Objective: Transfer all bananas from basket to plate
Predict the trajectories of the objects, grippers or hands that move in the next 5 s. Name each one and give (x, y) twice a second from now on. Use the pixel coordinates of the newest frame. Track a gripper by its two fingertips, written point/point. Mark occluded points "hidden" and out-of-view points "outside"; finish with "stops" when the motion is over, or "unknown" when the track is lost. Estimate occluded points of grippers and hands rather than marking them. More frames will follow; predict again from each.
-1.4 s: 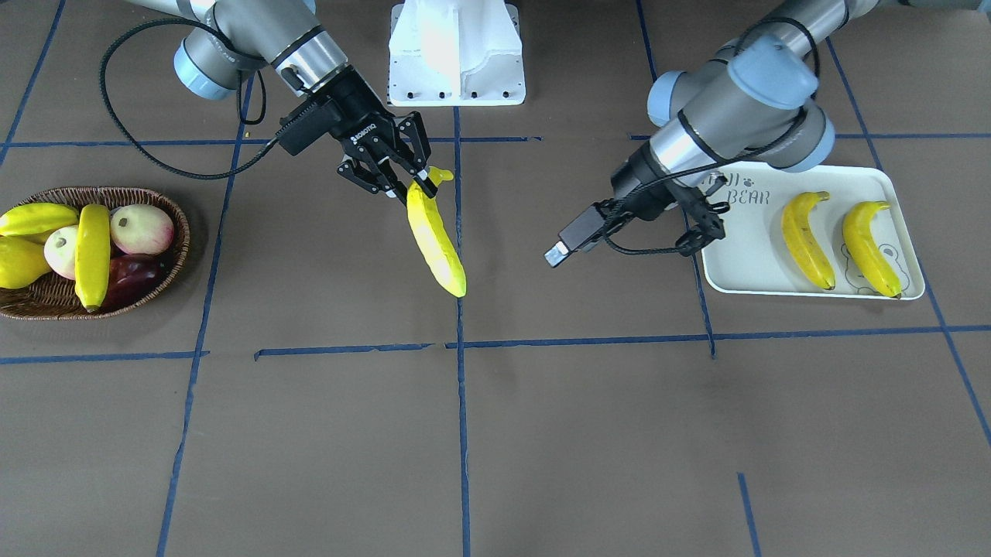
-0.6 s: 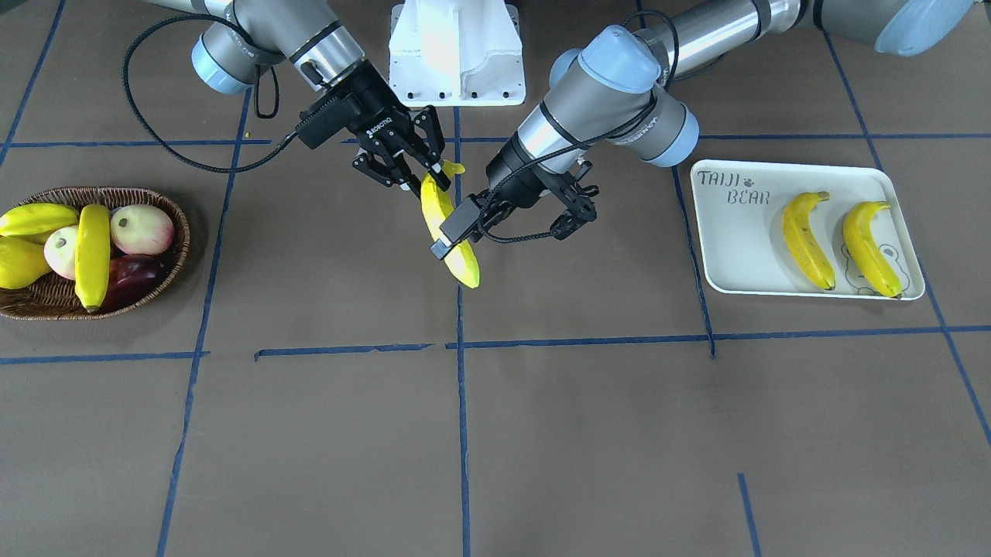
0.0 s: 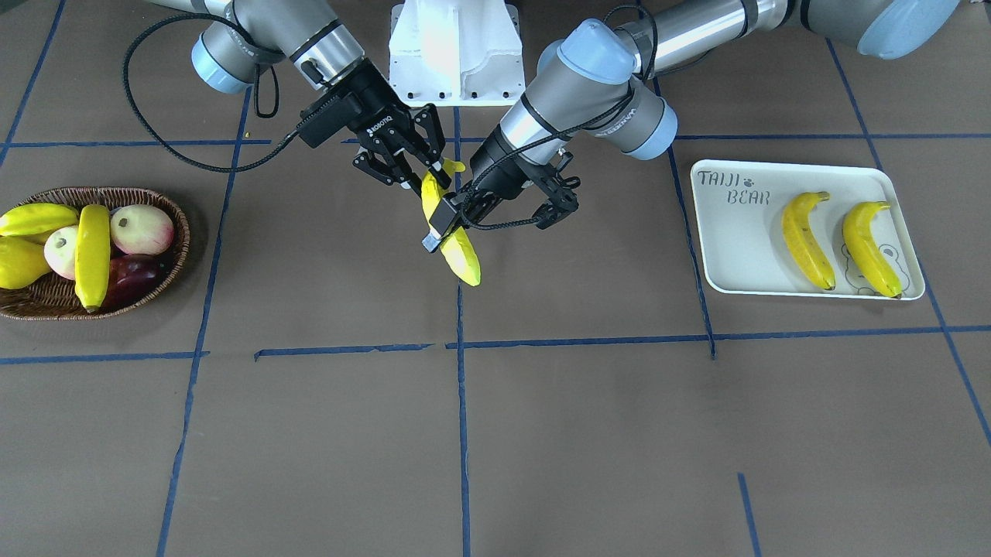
slender yellow banana: (448, 226) (489, 219) (530, 213) (571, 206) (641, 206) (713, 207) (761, 212) (773, 224) (775, 229) stops
robot's left gripper: (444, 241)/(426, 247) (440, 242)/(428, 247) (451, 246)/(439, 251) (558, 230)/(545, 236) (696, 220)/(681, 224) (749, 218)/(733, 222) (758, 224)/(741, 229) (773, 234)/(756, 239) (795, 234)/(756, 244) (811, 226)/(763, 237) (813, 220)/(765, 230)
robot's right gripper: (447, 187)/(430, 197) (454, 177)/(428, 193) (461, 151)/(414, 183) (422, 120)/(368, 150) (290, 147)/(231, 172) (216, 169)/(155, 191) (210, 172)/(149, 193) (208, 172)/(147, 194) (198, 173)/(137, 194) (132, 169)/(67, 190) (83, 184)/(15, 203)

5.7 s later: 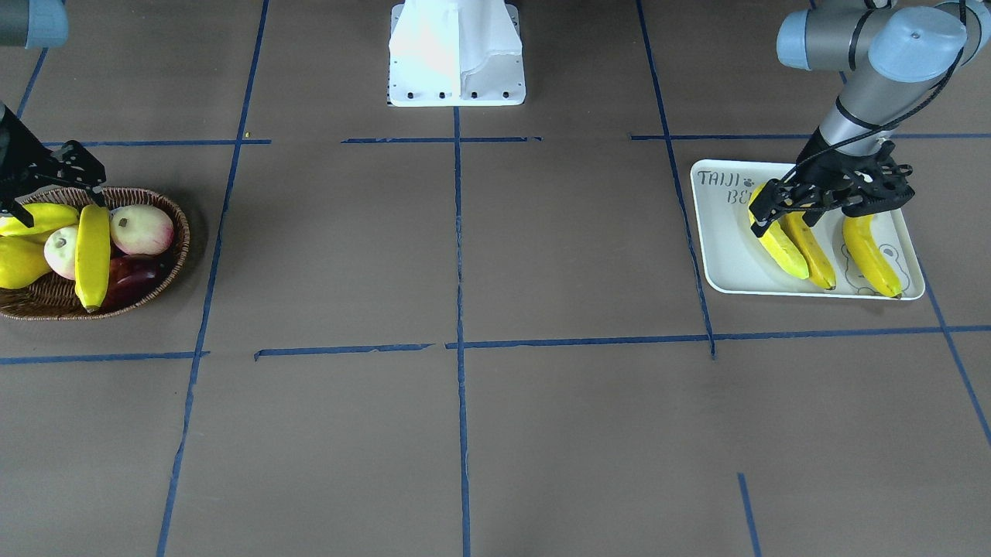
thick yellow banana: (93, 255) (93, 255) (89, 256) (80, 258) (76, 254) (72, 250) (65, 245) (54, 238) (176, 220) (299, 202) (381, 184)
robot's left gripper: (804, 225)/(757, 234) (802, 227)/(754, 236) (801, 228)/(754, 236) (801, 228)/(754, 237) (800, 228)/(753, 236) (800, 228)/(753, 236) (799, 228)/(752, 236) (779, 233)/(733, 241) (729, 233)/(685, 238) (629, 214)/(589, 208) (548, 190)/(508, 179)
robot's right gripper: (106, 206)/(42, 225) (110, 212)/(46, 230) (104, 217)/(47, 232) (98, 221)/(55, 233) (93, 224)/(63, 232) (96, 220)/(67, 228) (76, 192)/(48, 203) (97, 186)/(71, 198) (206, 178)/(184, 191) (336, 159)/(317, 176) (420, 132)/(402, 150)

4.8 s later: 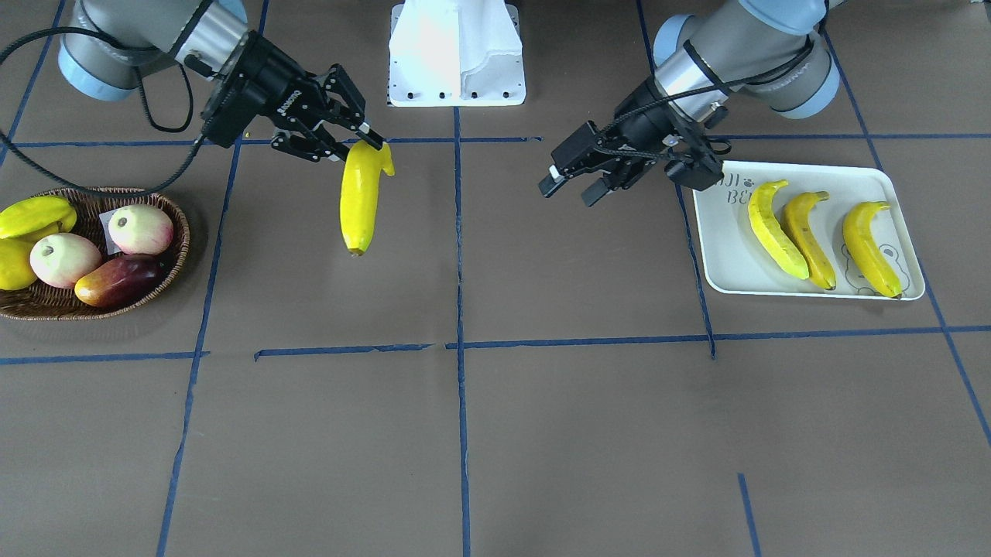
thick yellow banana: (361, 193) (402, 175) (442, 156) (452, 152) (464, 158) (495, 172) (526, 187) (606, 195) (695, 202) (750, 220) (742, 249)
robot's left gripper: (577, 200)/(537, 190) (525, 189)/(483, 176) (487, 184)/(442, 170) (468, 167)/(423, 152) (453, 167)/(432, 160) (460, 177)/(442, 172) (512, 204)/(496, 202) (678, 234)/(664, 238) (758, 225)/(745, 230) (785, 221)/(751, 234) (877, 219)/(832, 226)
robot's right gripper: (387, 143)/(369, 161) (442, 119)/(424, 138) (468, 104)/(450, 123) (470, 102)/(452, 121) (469, 102)/(452, 121) (474, 84)/(436, 126) (465, 84)/(424, 129) (437, 111)/(388, 150) (408, 137)/(355, 171) (250, 187)/(182, 214) outside

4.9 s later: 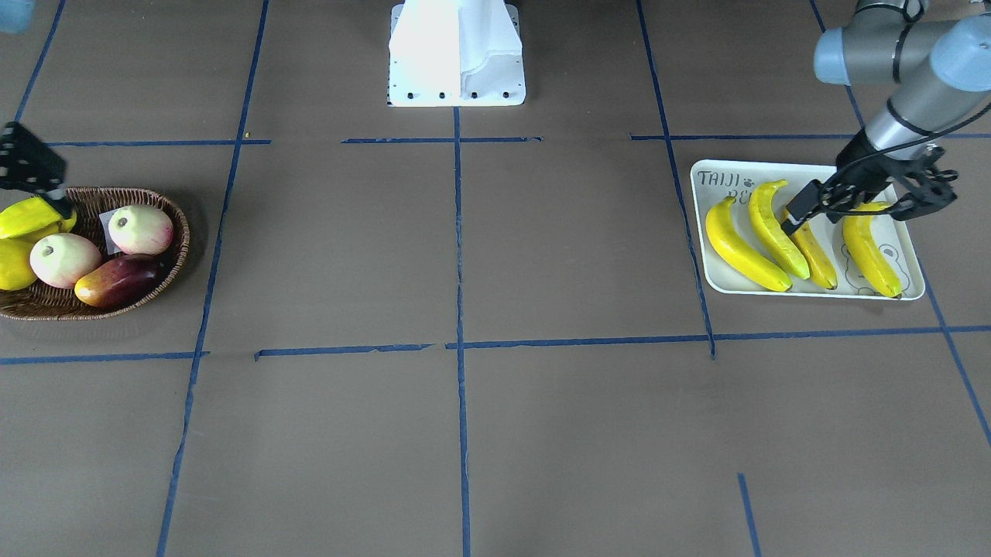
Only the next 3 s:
robot's left gripper: (844, 221)/(801, 230) outside/(965, 198) outside outside stops
robot's right gripper: (34, 217)/outside outside outside outside outside outside outside

